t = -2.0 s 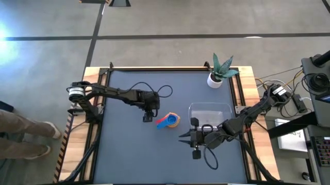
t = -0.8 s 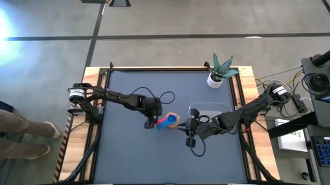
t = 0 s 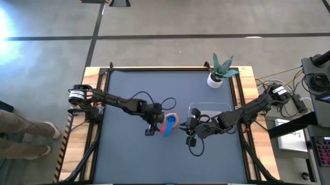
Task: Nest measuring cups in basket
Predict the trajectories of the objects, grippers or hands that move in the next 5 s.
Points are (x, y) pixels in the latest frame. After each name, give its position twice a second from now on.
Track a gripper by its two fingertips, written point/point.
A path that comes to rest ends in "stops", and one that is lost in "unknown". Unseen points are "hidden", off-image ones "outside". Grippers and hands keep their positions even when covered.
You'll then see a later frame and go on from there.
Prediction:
robot's left gripper: (161, 124)/(160, 131) (163, 128)/(161, 135) (161, 132)/(159, 139) (167, 135)/(164, 142) (168, 136)/(165, 142) (162, 124)/(160, 132) (152, 109)/(151, 113) (151, 103)/(151, 103) stops
robot's right gripper: (179, 128)/(180, 126) (179, 128)/(180, 126) (179, 128)/(180, 126) (179, 128)/(180, 126) (179, 128)/(179, 126) (175, 125)/(176, 123) (174, 123)/(177, 115) (170, 126)/(177, 116) (171, 128)/(179, 120) (169, 130)/(179, 124) (167, 129)/(177, 123)

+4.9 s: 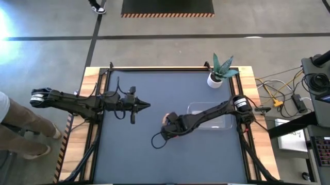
blue measuring cup: (172, 126) (171, 126) (171, 126) (171, 126) (171, 127) (170, 128) (169, 131) (170, 132) (171, 137) (173, 142) (174, 145)
robot's left gripper: (150, 105)/(150, 105) (150, 105)/(150, 105) (150, 105)/(150, 105) (151, 105)/(151, 105) (152, 105)/(152, 105) (152, 106)/(152, 106) (151, 106)/(151, 106) (151, 106)/(151, 106) (151, 110)/(151, 110) (151, 114)/(151, 114) (151, 114)/(151, 114)
robot's right gripper: (168, 129)/(177, 123) (167, 131)/(176, 125) (172, 133)/(180, 127) (172, 131)/(180, 124) (173, 132)/(180, 123) (171, 134)/(177, 125) (169, 135)/(174, 126) (166, 133)/(171, 123) (170, 132)/(176, 121) (176, 156)/(177, 145) (175, 158)/(174, 147)

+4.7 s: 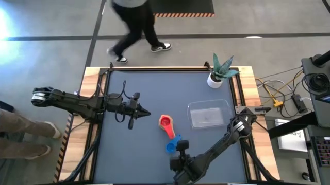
blue measuring cup: (173, 144) (174, 145) (175, 145) (174, 140) (172, 133) (170, 126) (170, 124) stops
robot's left gripper: (151, 114)/(151, 114) (151, 114)/(151, 114) (151, 114)/(151, 114) (151, 114)/(151, 114) (151, 114)/(151, 114) (151, 114)/(151, 114) (151, 114)/(151, 114) (151, 114)/(151, 114) (152, 115)/(152, 115) (158, 120)/(158, 120) (153, 132)/(153, 132)
robot's right gripper: (176, 159)/(176, 147) (173, 157)/(173, 147) (172, 151)/(172, 150) (165, 155)/(165, 155) (164, 125)/(164, 125) (164, 125)/(164, 125) (164, 126)/(164, 125) (159, 129)/(162, 125) (168, 123)/(172, 116) (177, 113)/(178, 112) (174, 117)/(174, 117)

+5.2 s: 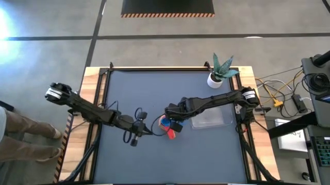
blue measuring cup: (170, 122) (170, 123) (170, 124) (170, 125) (170, 125) (170, 124) (170, 124) (170, 124) (167, 130) (164, 137) (164, 137)
robot's left gripper: (153, 134)/(153, 134) (161, 139)/(161, 139) (167, 132)/(167, 132) (169, 132)/(169, 132) (159, 125)/(159, 125) (148, 106)/(148, 106) (148, 100)/(148, 100) (150, 100)/(150, 100) (150, 101)/(150, 101) (151, 108)/(151, 108) (153, 119)/(153, 119)
robot's right gripper: (177, 116)/(177, 116) (178, 116)/(178, 116) (179, 121)/(179, 121) (176, 126)/(176, 126) (173, 127)/(175, 125) (171, 132)/(175, 124) (170, 131)/(176, 121) (170, 130)/(177, 119) (170, 132)/(176, 121) (170, 131)/(176, 121) (169, 129)/(175, 119)

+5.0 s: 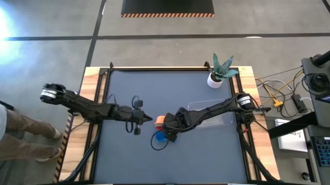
blue measuring cup: (164, 137) (164, 137) (164, 138) (163, 140) (162, 142) (162, 141) (161, 140) (160, 139) (160, 139) (160, 139) (157, 139)
stack of red and orange measuring cups: (164, 123) (164, 124) (164, 125) (165, 126) (164, 127) (161, 125) (158, 123) (155, 122) stops
robot's left gripper: (153, 119)/(153, 119) (158, 119)/(157, 127) (158, 118)/(159, 129) (160, 118)/(161, 124) (161, 118)/(161, 120) (149, 115)/(150, 117) (150, 112)/(152, 117) (148, 108)/(149, 117) (148, 137)/(146, 145) (154, 137)/(152, 142) (153, 139)/(153, 139)
robot's right gripper: (169, 129)/(175, 119) (170, 125)/(177, 114) (172, 125)/(179, 114) (172, 125)/(179, 114) (172, 127)/(179, 116) (174, 128)/(181, 117) stops

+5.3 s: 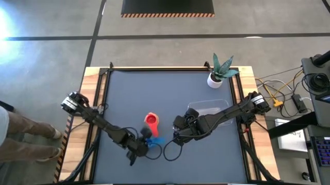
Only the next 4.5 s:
blue measuring cup: (153, 141) (152, 148) (148, 130) (147, 113) (150, 113) (153, 115) (153, 119) (154, 119) stops
robot's left gripper: (147, 147)/(147, 147) (145, 155)/(145, 155) (141, 135)/(141, 135) (141, 119)/(141, 119) (145, 117)/(145, 117) (148, 119)/(148, 119) (146, 123)/(146, 123) (148, 118)/(146, 122) (144, 122)/(143, 125) (148, 133)/(148, 133)
robot's right gripper: (175, 130)/(182, 119) (175, 130)/(182, 119) (175, 130)/(182, 119) (175, 129)/(181, 118) (175, 129)/(181, 118) (175, 129)/(181, 118) (175, 129)/(181, 117) (175, 129)/(181, 117) (172, 123)/(178, 113) (169, 116)/(169, 115)

